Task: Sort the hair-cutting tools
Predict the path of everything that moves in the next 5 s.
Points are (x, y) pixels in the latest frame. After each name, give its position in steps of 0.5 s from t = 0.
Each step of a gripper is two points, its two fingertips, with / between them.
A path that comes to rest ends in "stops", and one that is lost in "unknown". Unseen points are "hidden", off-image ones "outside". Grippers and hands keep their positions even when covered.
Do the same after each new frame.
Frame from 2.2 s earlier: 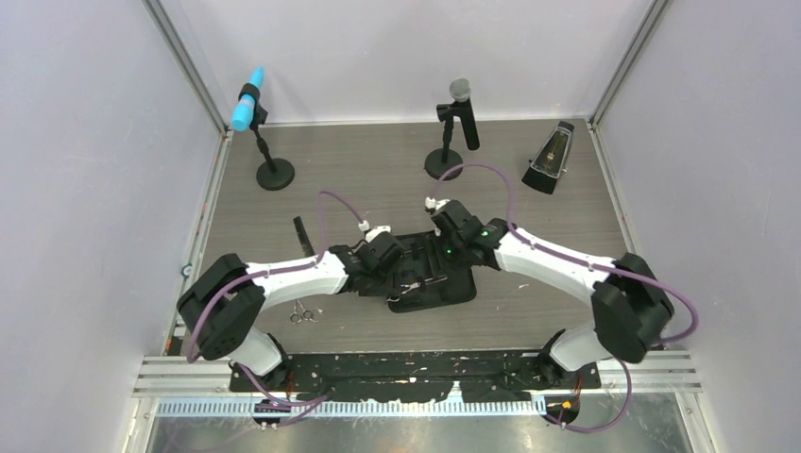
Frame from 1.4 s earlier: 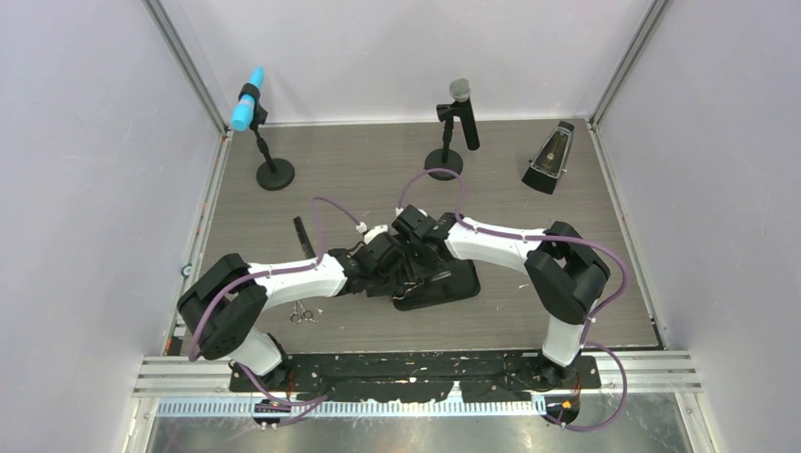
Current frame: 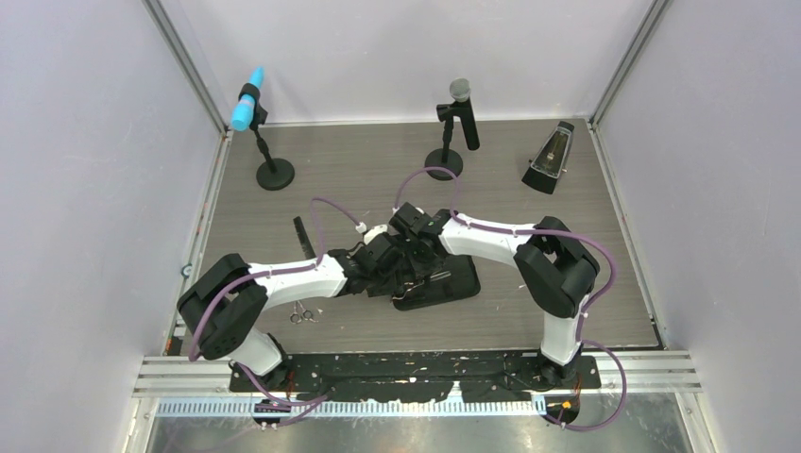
silver scissors: (422, 284) (422, 285) (421, 287) (421, 287) (421, 287) (421, 287) (420, 287) (415, 291) (408, 294) (406, 296) (413, 296)
robot's right gripper: (421, 278)/(427, 275) (421, 278)/(425, 276) (404, 270)/(405, 269) (424, 279)/(432, 275) (418, 281)/(430, 277) (418, 283)/(431, 278) (424, 281)/(425, 280) (411, 283)/(413, 283) (409, 285)/(410, 284) (404, 287)/(405, 286) (400, 283)/(408, 282)

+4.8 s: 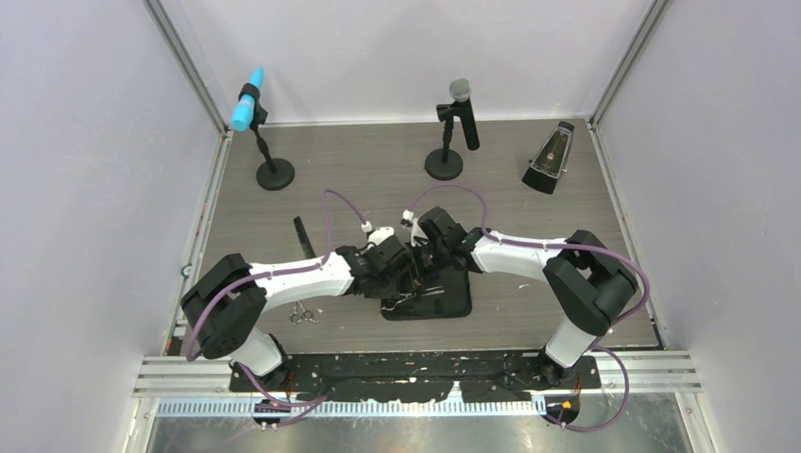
robot's left gripper: (383, 292)/(395, 291) (385, 288)/(401, 288) (393, 288)/(410, 288) (397, 295)/(413, 296) (395, 290)/(411, 291) (390, 290)/(407, 291) (400, 289)/(415, 291) (404, 287)/(420, 289) (404, 273)/(427, 274) (371, 284)/(395, 283) (370, 295)/(389, 293)
robot's right gripper: (397, 290)/(402, 290) (434, 258)/(452, 256) (465, 288)/(484, 287) (466, 286)/(469, 286) (466, 286)/(469, 286) (466, 286)/(469, 286) (466, 286)/(469, 286) (465, 286)/(468, 286) (460, 285)/(464, 285) (453, 284)/(469, 278) (450, 294)/(460, 282)

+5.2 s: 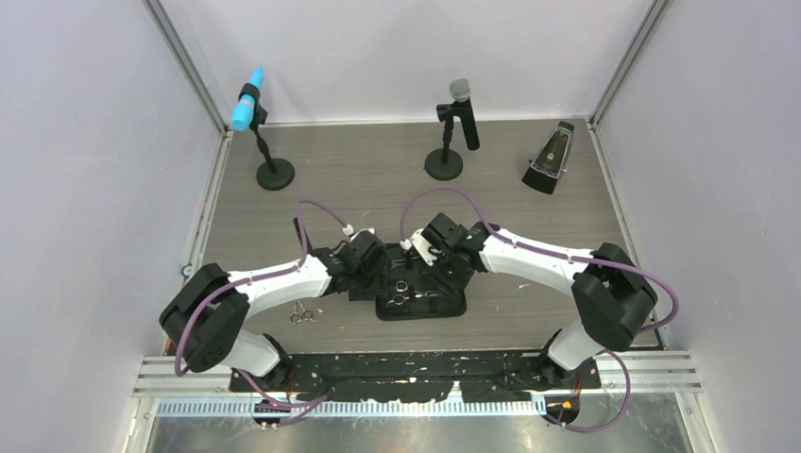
silver scissors: (418, 294) (418, 294) (418, 293) (423, 278) stops
silver thinning scissors: (299, 300) (299, 300) (299, 300) (299, 300) (302, 299) (304, 298) (319, 294) (336, 287) (349, 278) (367, 269) (399, 257)
black hair clip: (412, 258) hidden hidden hidden hidden (422, 245) stops
robot's left gripper: (371, 296)/(388, 294) (376, 294)/(390, 292) (376, 294)/(389, 292) (360, 283)/(381, 278) (290, 289)/(317, 272) (288, 293)/(303, 283) (318, 288)/(319, 287) (328, 278)/(329, 276) (343, 271)/(343, 269) (351, 266)/(351, 265) (340, 266)/(354, 248)
robot's right gripper: (448, 295)/(457, 282) (445, 300)/(450, 287) (447, 293)/(448, 291) (446, 274)/(450, 263) (438, 257)/(447, 244) (437, 258)/(459, 240) (431, 257)/(462, 239) (384, 281)/(411, 266) (356, 293)/(380, 280) (361, 280)/(363, 279) (404, 265)/(405, 265)

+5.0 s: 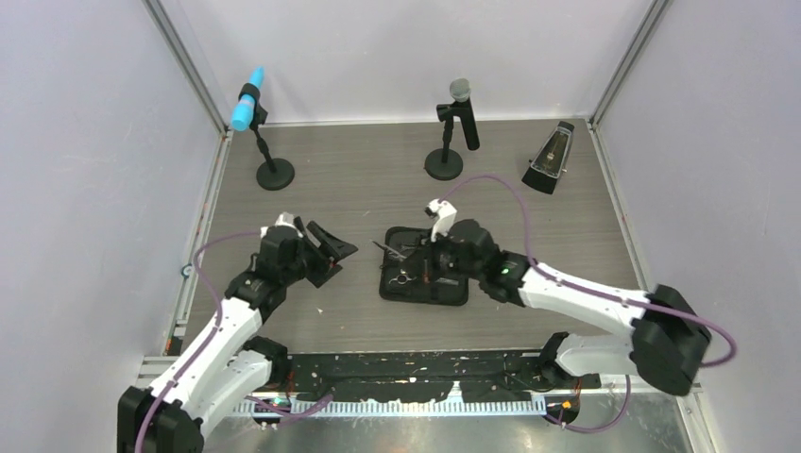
black open tool case: (425, 267) (425, 267) (425, 267) (409, 270) (393, 273) stops
silver scissors: (423, 278) (423, 278) (423, 278) (406, 280) (390, 283) stops
silver thinning scissors: (399, 257) (453, 272) (453, 284) (445, 295) (436, 306) (430, 308) (426, 303) (427, 302) (424, 305) (420, 307) (415, 311)
black hair clip: (422, 245) (422, 245) (422, 245) (406, 248) (391, 250) stops
robot's left gripper: (340, 266)/(354, 248) (371, 269)/(391, 265) (376, 278)/(389, 278) (364, 274)/(365, 274) (348, 284)/(348, 284) stops
robot's right gripper: (403, 266)/(404, 265) (465, 283)/(467, 282) (465, 292)/(466, 291) (455, 298)/(457, 297) (446, 313)/(447, 313) (439, 315)/(440, 315) (436, 303)/(436, 303) (437, 308)/(438, 308) (435, 311)/(436, 311) (430, 311)/(430, 311) (414, 312)/(417, 315)

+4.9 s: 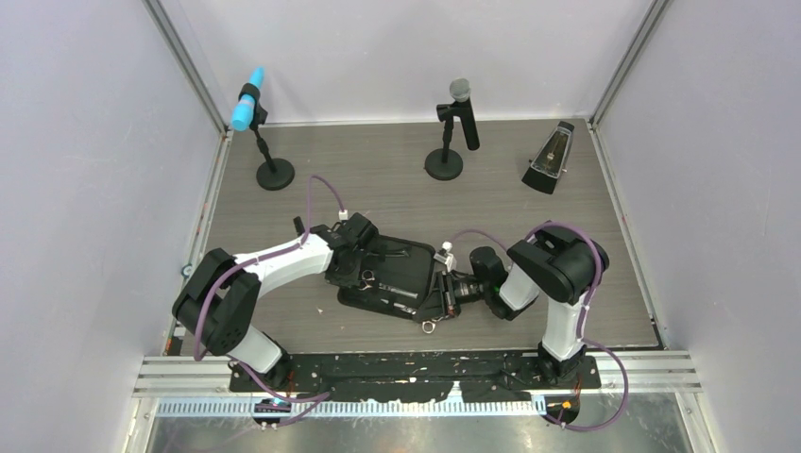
black open tool case: (387, 277) (388, 273) (389, 273) (391, 273) (396, 274) (406, 277) (416, 280) stops
silver scissors: (384, 287) (387, 283) (388, 283) (390, 284) (394, 286) (405, 290) (415, 294) stops
silver thinning scissors: (413, 313) (422, 307) (419, 305) (417, 304) (419, 303) (430, 304) stops
black hair clip: (387, 253) (386, 250) (386, 250) (387, 250) (391, 252) (399, 256) (406, 260) stops
robot's left gripper: (345, 285)/(345, 285) (346, 286)/(347, 286) (348, 287)/(349, 288) (350, 288)/(351, 288) (351, 289)/(352, 289) (352, 290)/(353, 290) (376, 301)/(377, 300) stops
robot's right gripper: (415, 316)/(417, 317) (419, 300)/(432, 300) (443, 304)/(460, 303) (441, 308)/(455, 309) (428, 301)/(435, 301) (426, 305)/(429, 305) (408, 289)/(415, 289) (423, 289)/(438, 286) (458, 308)/(472, 306) (463, 310)/(472, 309) (459, 310)/(461, 309)

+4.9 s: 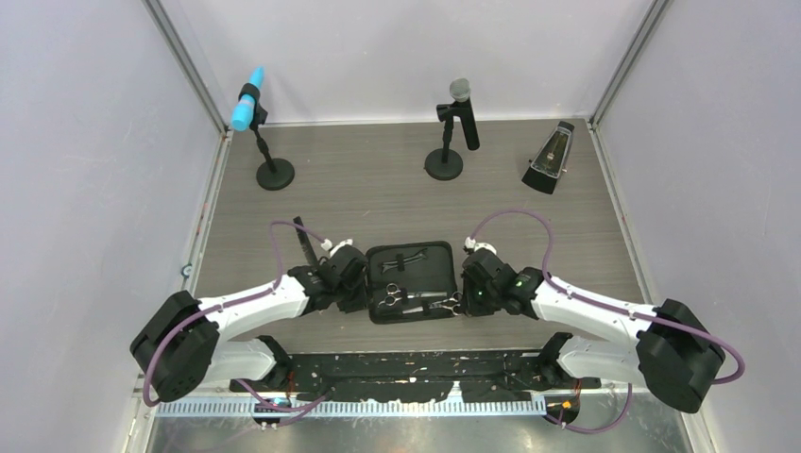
robot's left gripper: (372, 304)/(372, 303) (378, 307)/(378, 307) (376, 305)/(377, 304) (376, 304)/(377, 304) (376, 306)/(377, 306) (373, 307)/(374, 307) (367, 306)/(368, 306) (347, 292)/(367, 288) (374, 287)/(393, 285) (401, 299)/(415, 298) (403, 308)/(421, 308)
robot's right gripper: (462, 311)/(464, 311) (441, 307)/(442, 307) (465, 297)/(474, 297) (464, 308)/(471, 308) (461, 308)/(463, 307) (451, 310)/(453, 310) (445, 310)/(446, 309) (417, 290)/(429, 285) (434, 285)/(448, 282) (428, 287)/(441, 284) (428, 286)/(441, 283)

